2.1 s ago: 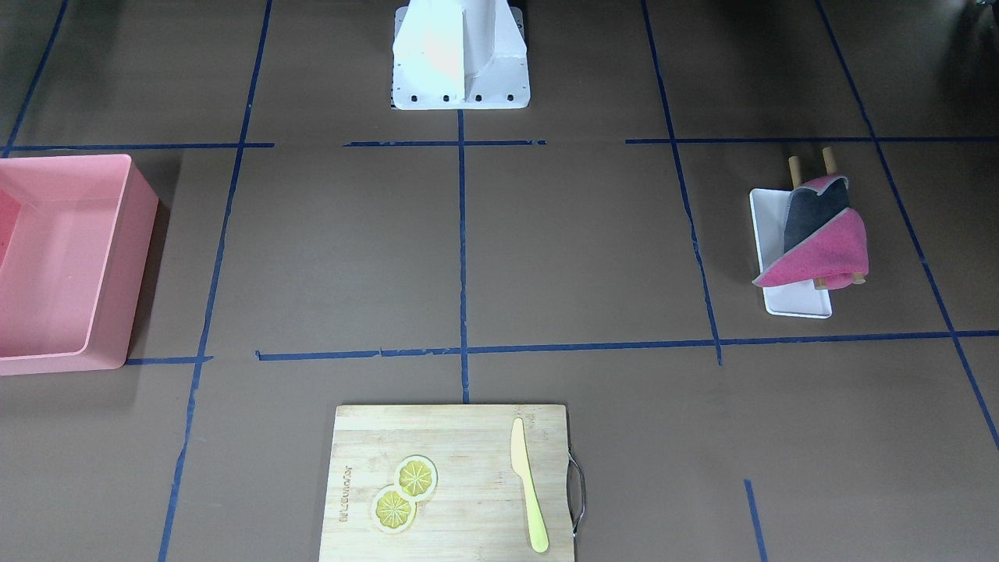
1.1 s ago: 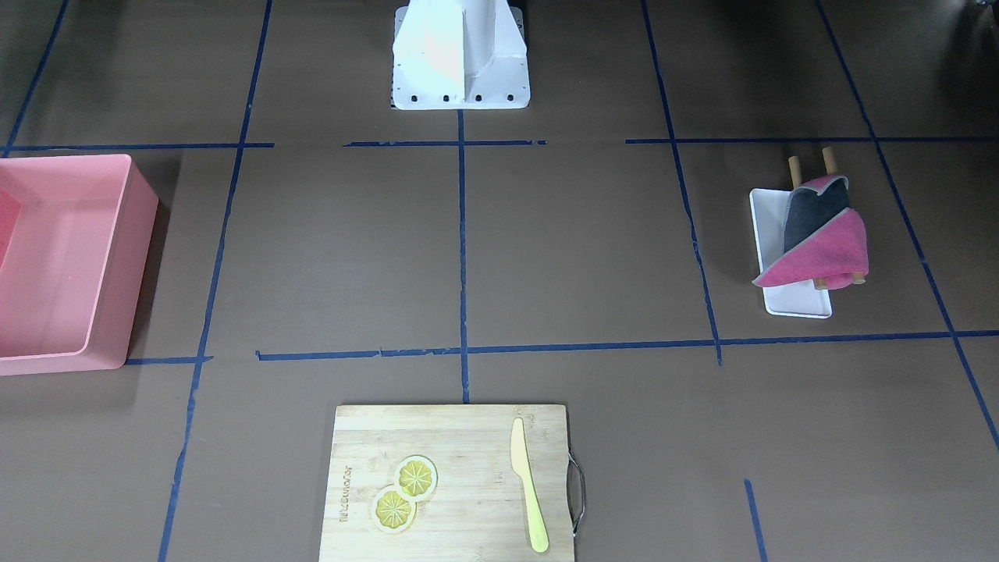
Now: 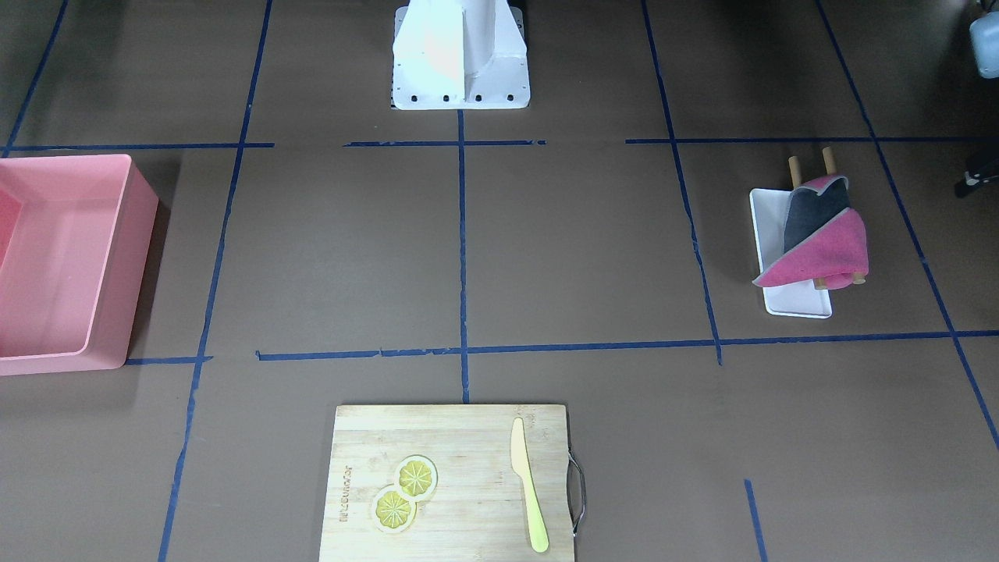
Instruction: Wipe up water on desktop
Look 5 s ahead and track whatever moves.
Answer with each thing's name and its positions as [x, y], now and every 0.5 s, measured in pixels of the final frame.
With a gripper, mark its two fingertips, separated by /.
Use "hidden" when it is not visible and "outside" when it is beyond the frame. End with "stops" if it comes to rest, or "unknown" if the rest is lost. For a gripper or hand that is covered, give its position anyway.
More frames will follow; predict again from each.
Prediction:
pink and grey cloth: [821, 237] [821, 237] [821, 237] [821, 237] [821, 236] [821, 235] [778, 230] [715, 225] [641, 221] [545, 227] [449, 234]
robot's left gripper: outside/[959, 193] [948, 223]/[893, 218] [899, 233]/[846, 233] [875, 234]/[829, 234] [856, 237]/[834, 237] [844, 236]/[842, 236] [838, 224]/[836, 223] [784, 216]/[782, 216] [646, 201]/[644, 201] [534, 206]/[532, 206] [464, 217]/[462, 218]
robot's right gripper: outside outside outside outside outside outside outside outside [40, 239]/outside [185, 228]/[132, 259] [312, 195]/[259, 231]

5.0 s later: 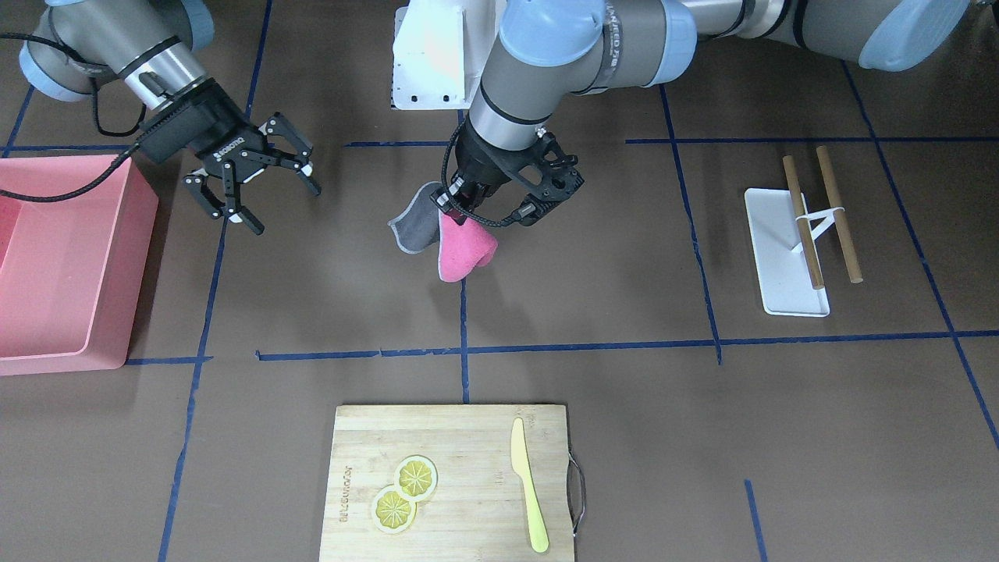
pink and grey cloth: [443, 234] [429, 231] [414, 229] [405, 219] [398, 207] [390, 196] [389, 194] [387, 194] [383, 193] [359, 197] [336, 201]
robot's left gripper: [461, 218]/[459, 219] [441, 225]/[439, 226] [426, 213]/[424, 215] [412, 195]/[410, 197] [401, 177]/[399, 178] [397, 169]/[395, 171] [397, 169]/[395, 170] [394, 167]/[389, 170] [411, 160]/[374, 180] [474, 181]/[430, 204] [551, 183]/[505, 194]
robot's right gripper: [317, 193]/[265, 229] [377, 173]/[326, 210] [404, 168]/[353, 201] [415, 167]/[365, 199] [415, 167]/[365, 199] [415, 169]/[370, 197] [403, 183]/[387, 193] [394, 187]/[391, 189] [393, 187]/[389, 189] [366, 188]/[363, 190] [305, 200]/[301, 200]

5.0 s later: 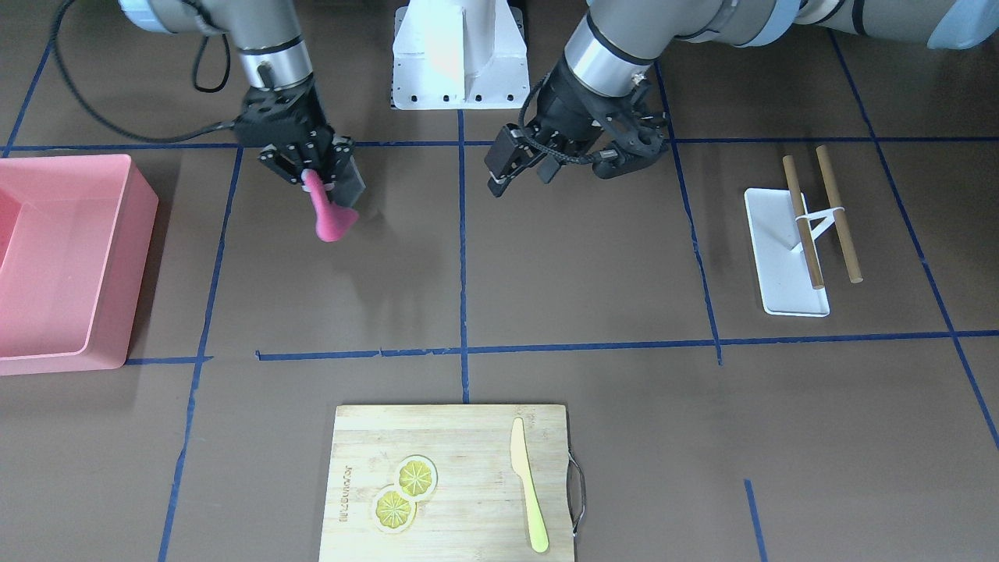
pink and grey cloth: [334, 201] [361, 220] [387, 238] [360, 239] [317, 234] [299, 232] [359, 235] [418, 239] [370, 236] [323, 233] [340, 227]
robot's left gripper: [552, 184]/[507, 195] [569, 194]/[523, 203] [579, 196]/[533, 206] [585, 197]/[539, 207] [605, 205]/[560, 217] [658, 224]/[610, 235] [743, 237]/[693, 246] [775, 237]/[724, 245] [783, 236]/[730, 244] stops
robot's right gripper: [302, 200]/[299, 200] [304, 205]/[301, 205] [376, 222]/[372, 222] [415, 229]/[412, 229] [333, 224]/[329, 224] [278, 226]/[274, 226] [341, 223]/[338, 222] [415, 223]/[412, 223] [391, 228]/[388, 227] [316, 228]/[313, 228] [262, 225]/[258, 225]

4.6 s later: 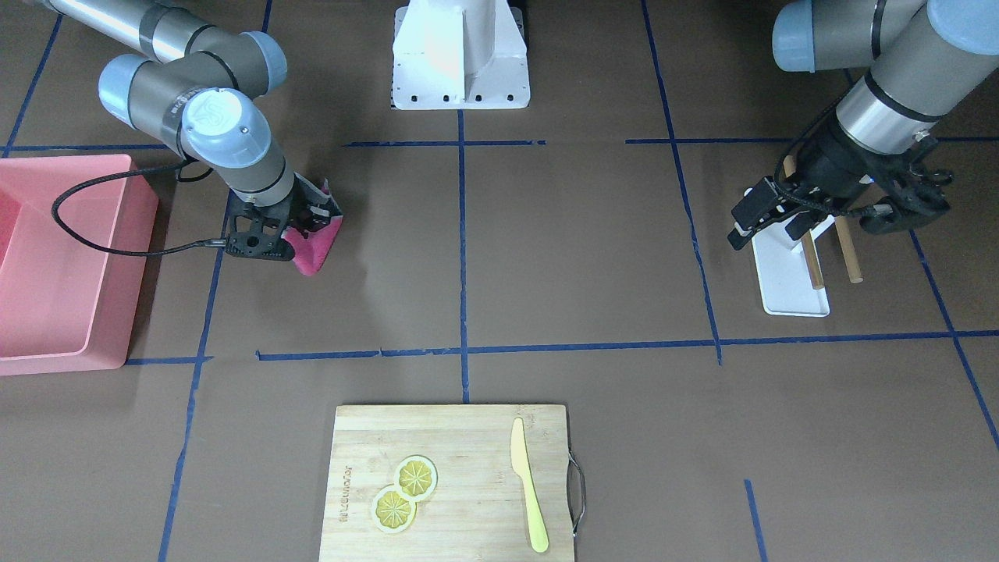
pink and grey cloth: [312, 233] [348, 226] [385, 219] [394, 206] [291, 170] [97, 170] [64, 204] [38, 239] [59, 264] stops
robot's left gripper: [787, 236]/[734, 245] [787, 236]/[735, 245] [790, 237]/[737, 245] [792, 235]/[739, 244] [793, 233]/[741, 242] [794, 233]/[742, 241] [795, 232]/[743, 241] [795, 232]/[743, 240] [796, 232]/[744, 240] [827, 232]/[771, 234] [963, 243]/[897, 236]
robot's right gripper: [301, 229]/[298, 229] [267, 224]/[264, 224] [356, 216]/[352, 216] [403, 202]/[400, 202] [295, 179]/[292, 179] [103, 189]/[100, 190] [7, 208]/[3, 209] [5, 229]/outside [17, 227]/outside [11, 226]/outside outside

